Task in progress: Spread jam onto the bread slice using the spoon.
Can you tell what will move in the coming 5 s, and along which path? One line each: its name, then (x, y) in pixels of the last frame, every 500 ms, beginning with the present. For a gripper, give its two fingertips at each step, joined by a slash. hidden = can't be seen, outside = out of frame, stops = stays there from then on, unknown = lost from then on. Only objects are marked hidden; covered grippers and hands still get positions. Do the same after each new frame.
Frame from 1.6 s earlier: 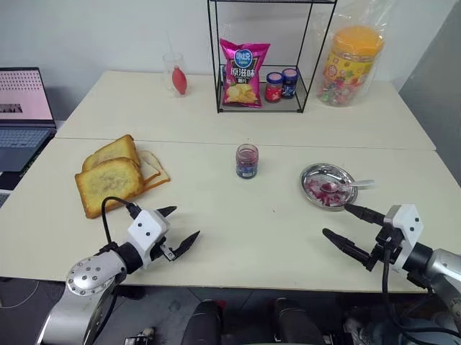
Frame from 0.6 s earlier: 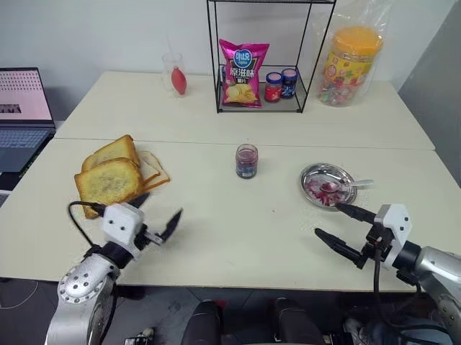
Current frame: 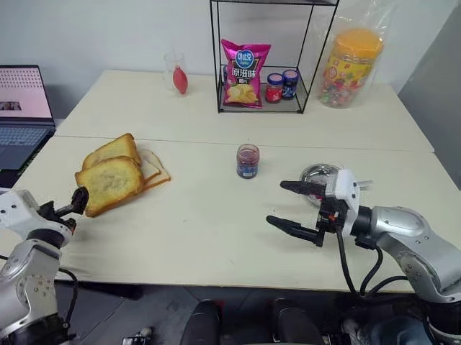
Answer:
toasted bread slice: (109, 184) (110, 183) (110, 182) (164, 190) (218, 199) (229, 210) (233, 217) stops
left gripper: (84, 187)/(84, 199) (92, 192)/(98, 205) (97, 198)/(111, 210) (143, 198)/(149, 206) (189, 198)/(187, 203) (205, 210)/(202, 216) (210, 218)/(207, 224) (156, 199)/(181, 204) (238, 178)/(254, 214) (264, 190)/(274, 232) (267, 191)/(278, 232)
right gripper: (280, 184)/(266, 218) (277, 182)/(263, 217) (274, 180)/(261, 216) (285, 185)/(272, 221) (296, 190)/(282, 225) (305, 206)/(295, 243) (306, 207)/(295, 244) (313, 197)/(297, 230) (374, 162)/(348, 169) (369, 169)/(368, 183) (359, 167)/(363, 183)

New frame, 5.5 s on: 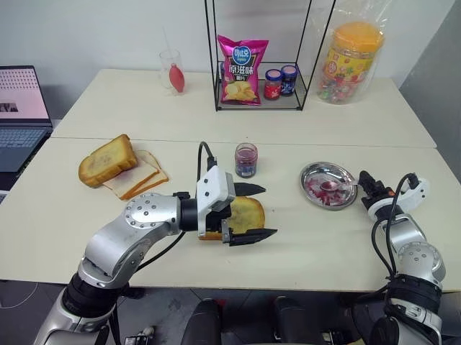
metal spoon: (346, 184) (324, 160) (269, 109) (252, 124) (248, 138) (244, 152) (246, 148) (248, 144) (249, 140) (250, 135) (250, 129)
left gripper: (267, 190)/(278, 230) (239, 179)/(256, 212) (186, 163)/(211, 184) (183, 164)/(209, 184) (186, 164)/(212, 183) (189, 164)/(215, 183) (189, 162)/(215, 182) (188, 162)/(214, 181) (188, 160)/(214, 179) (188, 159)/(214, 178) (184, 166)/(210, 185)
right gripper: (362, 172)/(361, 181) (342, 139)/(341, 147) (282, 73)/(282, 79) (255, 94)/(256, 100) (246, 116)/(247, 121) (236, 137)/(237, 141) (242, 131)/(243, 135) (248, 124)/(249, 128) (254, 117)/(254, 122) (260, 111)/(261, 117) (265, 102)/(266, 108)

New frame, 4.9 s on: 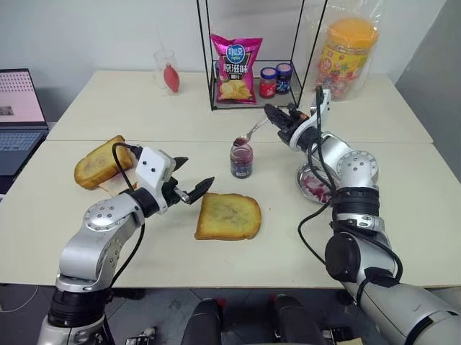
metal spoon: (251, 132) (238, 145) (215, 199) (246, 189) (228, 196) (219, 201) (239, 197) (239, 192) (246, 202) (241, 198) (239, 204)
left gripper: (189, 158)/(215, 177) (171, 191)/(196, 212) (163, 216)/(187, 241) (179, 204)/(201, 231) (173, 206)/(196, 231) (169, 212)/(190, 238) (174, 213)/(193, 240) (179, 210)/(197, 238) (179, 215)/(197, 243) (183, 216)/(201, 244) (184, 215)/(202, 243)
right gripper: (266, 106)/(267, 112) (248, 115)/(249, 121) (213, 170)/(215, 174) (247, 165)/(248, 170) (237, 167)/(238, 173) (226, 174)/(226, 179) (249, 171)/(250, 177) (251, 165)/(253, 171) (256, 177)/(257, 182) (253, 174)/(254, 180) (249, 179)/(250, 184)

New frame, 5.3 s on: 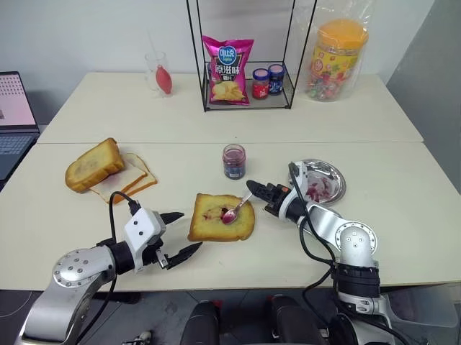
metal spoon: (238, 207) (242, 208) (248, 203) (265, 190) (287, 174) (310, 157) (330, 167) (335, 179) stops
left gripper: (184, 213)/(203, 241) (184, 214)/(203, 242) (184, 215)/(202, 243) (194, 206)/(211, 236) (211, 193)/(226, 227) (228, 179)/(241, 217) (246, 177)/(258, 215) (260, 175)/(271, 214) (264, 174)/(276, 212) (244, 163)/(260, 199) (198, 160)/(217, 190)
right gripper: (247, 182)/(248, 187) (251, 181)/(252, 186) (257, 178)/(258, 183) (277, 165)/(278, 171) (304, 148)/(304, 155) (331, 132)/(331, 139) (348, 146)/(348, 155) (346, 159)/(347, 169) (347, 166)/(348, 177) (366, 159)/(354, 163) (376, 147)/(354, 152)

